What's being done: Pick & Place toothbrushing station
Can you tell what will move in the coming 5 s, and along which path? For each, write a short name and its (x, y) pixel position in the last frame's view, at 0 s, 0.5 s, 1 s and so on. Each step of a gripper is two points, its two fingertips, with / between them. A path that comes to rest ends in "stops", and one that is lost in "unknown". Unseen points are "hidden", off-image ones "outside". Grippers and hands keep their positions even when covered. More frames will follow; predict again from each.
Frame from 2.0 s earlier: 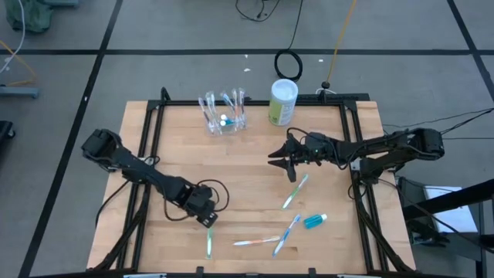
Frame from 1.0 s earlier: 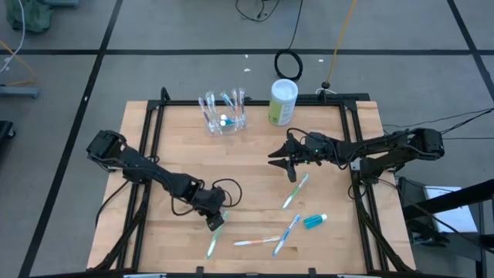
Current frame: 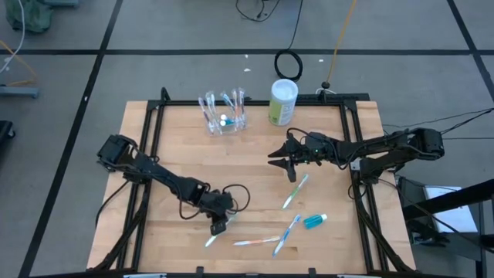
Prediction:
green and white toothbrush: (221, 230) (226, 216) hidden hidden hidden (214, 115) stops
robot's left gripper: (228, 221)/(228, 221) (230, 205)/(230, 205) (222, 145)/(222, 145) (215, 103)/(215, 103) (206, 101)/(206, 101) (213, 115)/(213, 115) (207, 115)/(211, 117) (216, 125)/(220, 129) (231, 156)/(234, 161) (235, 165)/(237, 170) (237, 167)/(239, 172)
robot's right gripper: (268, 161)/(268, 156) (268, 161)/(268, 156) (268, 161)/(268, 156) (268, 161)/(268, 156) (268, 161)/(268, 156) (268, 161)/(268, 156) (268, 161)/(268, 156) (268, 161)/(268, 156) (271, 166)/(271, 161) (290, 210)/(288, 206) (317, 221)/(314, 213)

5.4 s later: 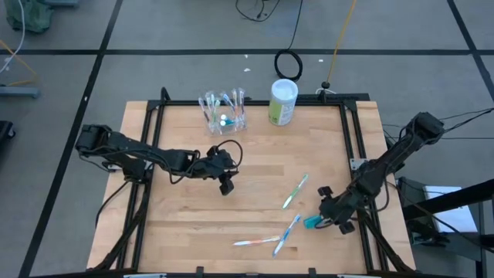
small blue mouthwash bottle: (315, 221) (313, 222) (299, 217) (283, 208) (268, 200) (255, 193) hidden hidden hidden (253, 171) (254, 161)
robot's left gripper: (237, 167)/(239, 172) (237, 167)/(239, 172) (243, 165)/(245, 170) (251, 176)/(251, 182) (253, 179)/(253, 188) (257, 182)/(259, 191) (262, 183)/(263, 190) (261, 183)/(262, 187) (262, 180)/(263, 183) (261, 172)/(261, 176) (262, 155)/(263, 160)
robot's right gripper: (324, 223)/(320, 216) (319, 220)/(316, 216) (302, 214)/(300, 210) (278, 203)/(275, 202) (261, 186)/(258, 186) (261, 184)/(258, 184) (260, 184)/(257, 183) (260, 181)/(257, 179) (265, 177)/(262, 176) (276, 169)/(275, 164) (279, 163)/(280, 156)

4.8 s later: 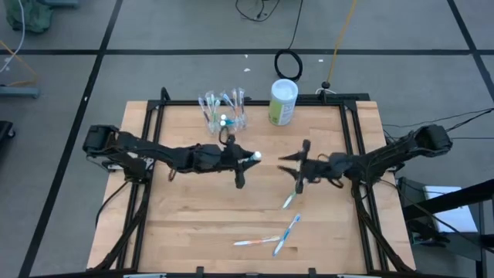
small blue mouthwash bottle: (251, 159) (259, 163) (260, 164) (261, 164) (259, 167) (259, 167) (258, 164) (257, 162) (255, 160) hidden hidden
robot's left gripper: (259, 156)/(260, 161) (267, 160)/(268, 165) (267, 162)/(268, 167) (267, 161)/(268, 166) (263, 157)/(265, 170) (258, 157)/(260, 167) (259, 156)/(261, 165) (260, 159)/(261, 165) (256, 155)/(258, 160) (230, 113)/(234, 117) (230, 108)/(234, 109)
robot's right gripper: (276, 166)/(278, 159) (269, 169)/(269, 162) (257, 171)/(256, 165) (257, 171)/(256, 166) (257, 173)/(256, 168) (258, 171)/(258, 166) (258, 168)/(259, 163) (259, 168)/(259, 163) (260, 167)/(261, 159) stops

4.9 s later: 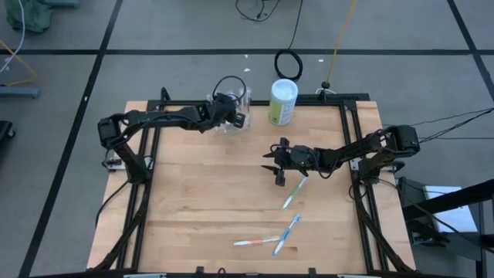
robot's left gripper: (230, 108)/(234, 109) (229, 115)/(234, 116) (228, 114)/(232, 116) (228, 113)/(232, 116) (228, 114)/(233, 118) (234, 116)/(240, 122) (252, 161)/(253, 167) (249, 196)/(249, 203) (248, 199)/(248, 206) (248, 196)/(249, 202) (249, 194)/(249, 200)
robot's right gripper: (261, 165)/(263, 156) (261, 165)/(263, 156) (261, 165)/(263, 156) (261, 165)/(263, 156) (261, 165)/(262, 156) (261, 165)/(262, 156) (262, 165)/(263, 157) (263, 175)/(263, 166) (287, 188)/(287, 180) (306, 180)/(309, 173) (304, 179)/(305, 171)

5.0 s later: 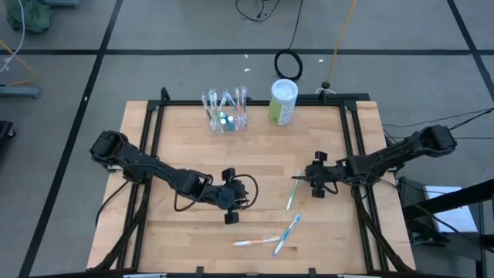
green and white toothbrush: (293, 191) (292, 192) (292, 193) (293, 191) (295, 187) (297, 185) (302, 182) (286, 164) (282, 172) (283, 168) (283, 165)
robot's left gripper: (249, 194)/(249, 200) (249, 194)/(250, 200) (249, 194)/(250, 200) (250, 194)/(250, 200) (250, 189)/(251, 196) (251, 188)/(252, 194) (251, 188)/(252, 194) (254, 182)/(255, 189) (264, 163)/(265, 170) (268, 168)/(267, 174) (270, 162)/(270, 168)
robot's right gripper: (304, 179)/(305, 171) (296, 177)/(297, 170) (292, 176)/(294, 168) (297, 182)/(301, 177) (294, 175)/(298, 170) (293, 175)/(297, 170) (294, 174)/(294, 173) (276, 164)/(276, 164) (273, 169)/(273, 169) (274, 164)/(274, 164) (273, 164)/(273, 164)

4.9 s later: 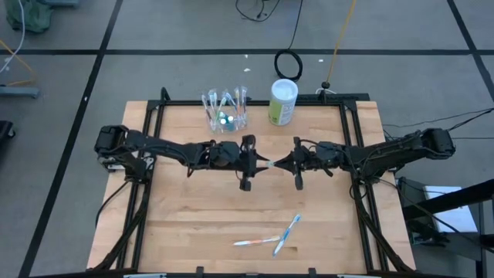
green and white toothbrush: (283, 165) (283, 165) (269, 151) (261, 143) hidden hidden hidden hidden hidden hidden (239, 108)
robot's left gripper: (269, 161)/(269, 167) (270, 164)/(270, 165) (265, 158)/(265, 158) (250, 122)/(250, 122) (231, 95)/(231, 95) (228, 94)/(228, 94) (228, 98)/(228, 98) (239, 95)/(240, 96) (239, 94)/(243, 98) (248, 105)/(252, 110) (253, 164)/(253, 171)
robot's right gripper: (273, 164)/(273, 164) (273, 164)/(273, 164) (275, 162)/(275, 158) (275, 158)/(276, 153) stops

